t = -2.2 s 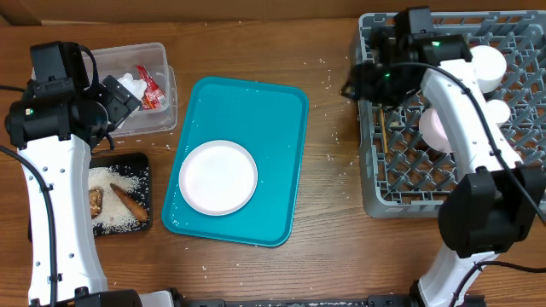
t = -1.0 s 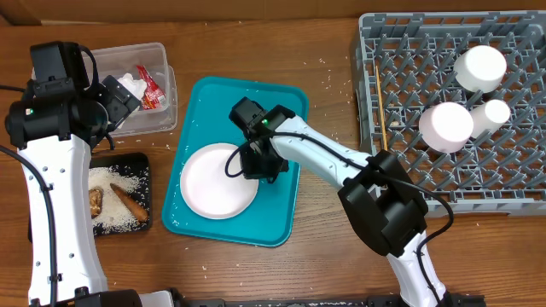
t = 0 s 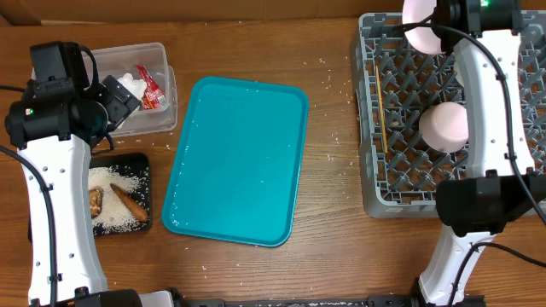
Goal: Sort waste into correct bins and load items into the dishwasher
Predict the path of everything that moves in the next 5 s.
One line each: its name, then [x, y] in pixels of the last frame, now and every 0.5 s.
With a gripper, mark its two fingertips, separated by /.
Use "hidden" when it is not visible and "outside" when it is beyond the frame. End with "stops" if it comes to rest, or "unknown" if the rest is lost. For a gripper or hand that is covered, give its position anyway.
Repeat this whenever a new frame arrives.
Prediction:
pale pink plate: [429, 19] [416, 41] [411, 52] stops
robot's right gripper: [481, 25]/[481, 25] [462, 50]/[462, 50] [427, 53]/[446, 55] [416, 43]/[470, 65] [443, 155]/[496, 189] [415, 194]/[458, 231] [409, 170]/[453, 199] [420, 165]/[463, 174] [413, 165]/[457, 163] [406, 166]/[447, 167] [398, 171]/[438, 171]

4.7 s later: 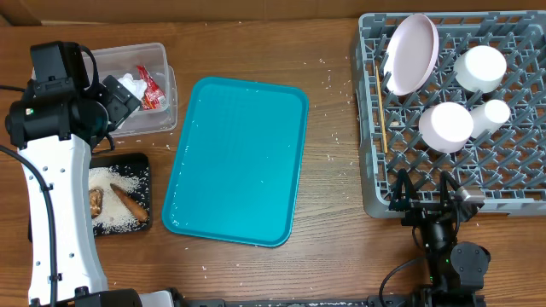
robot's left gripper: [90, 139]/[124, 102] [90, 139]/[124, 102] [90, 139]/[124, 102] [111, 164]/[147, 134] [147, 167]/[187, 161] [153, 181]/[195, 180] [145, 181]/[189, 179] [138, 183]/[184, 179] stops

